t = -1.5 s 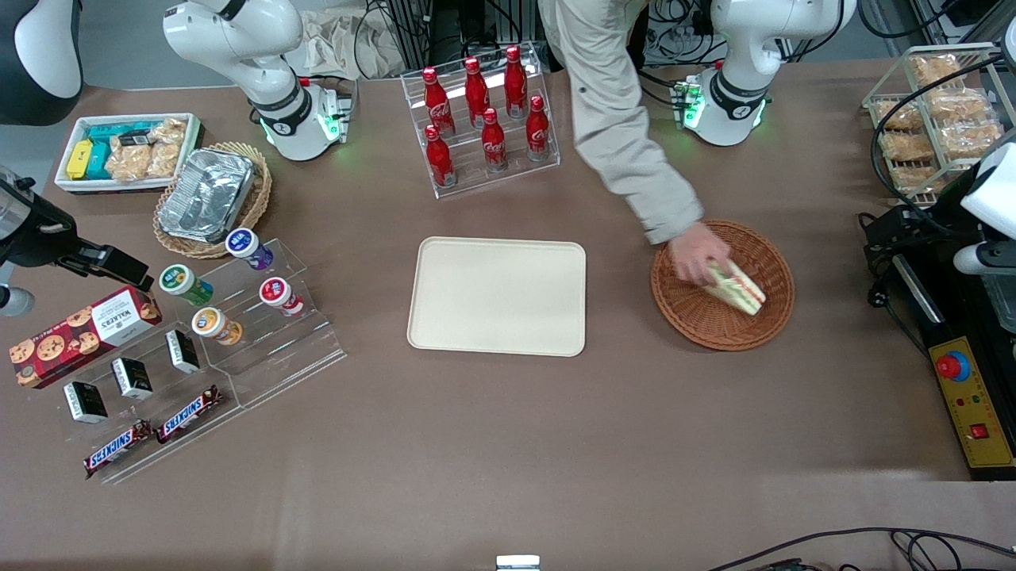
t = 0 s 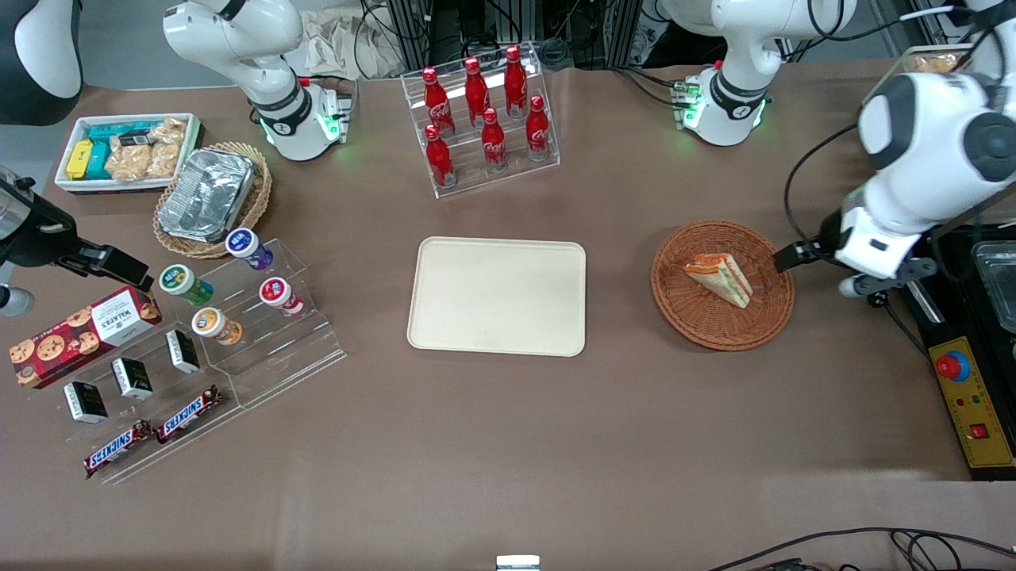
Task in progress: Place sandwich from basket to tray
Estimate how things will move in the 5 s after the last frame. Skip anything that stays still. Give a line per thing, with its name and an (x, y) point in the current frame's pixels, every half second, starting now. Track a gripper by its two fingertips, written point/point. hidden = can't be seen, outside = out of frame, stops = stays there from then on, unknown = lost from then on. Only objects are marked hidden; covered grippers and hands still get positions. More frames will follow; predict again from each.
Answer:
wrapped triangular sandwich: (719, 279) (719, 279) (719, 279) (725, 282) (731, 286) (737, 290) (771, 274) (775, 266) (739, 263) (692, 269) (629, 294)
gripper: (779, 268)/(824, 255) (745, 270)/(783, 249) (716, 289)/(747, 264) (709, 293)/(737, 268) (714, 288)/(726, 276) (733, 290)/(742, 281) (768, 277)/(777, 270) (776, 270)/(785, 264) (735, 254)/(746, 250) (694, 256)/(706, 254) (618, 278)/(628, 277)

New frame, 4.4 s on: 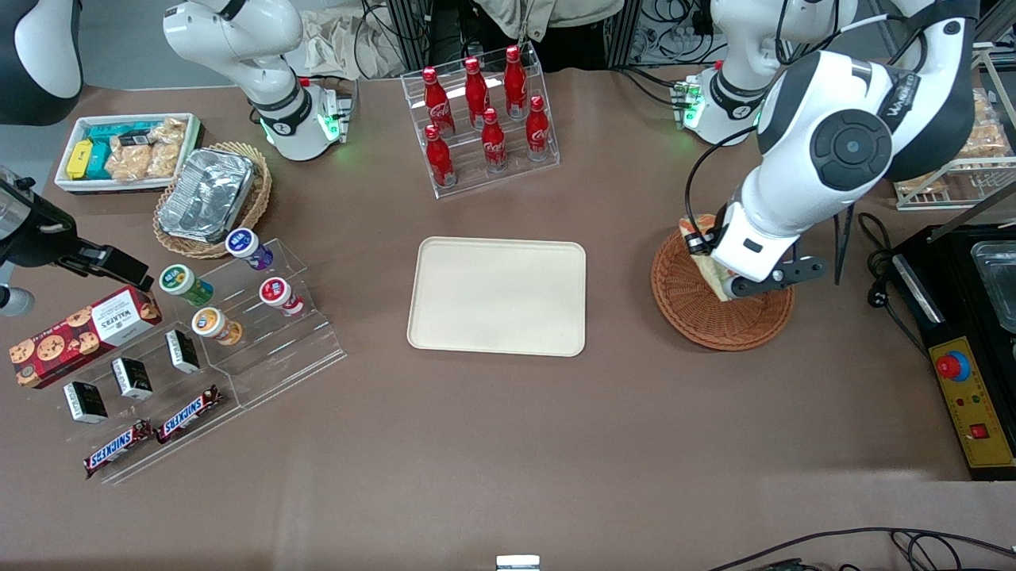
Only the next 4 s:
wrapped triangular sandwich: (710, 262) (648, 287) (583, 312) (574, 317) (565, 322) stops
gripper: (706, 251)/(717, 248) (644, 272)/(654, 271) (568, 294)/(577, 294) (554, 307)/(563, 308) (554, 310)/(566, 312) (574, 318)/(613, 321) (663, 333)/(712, 327) (772, 316)/(824, 314) (847, 303)/(900, 296)

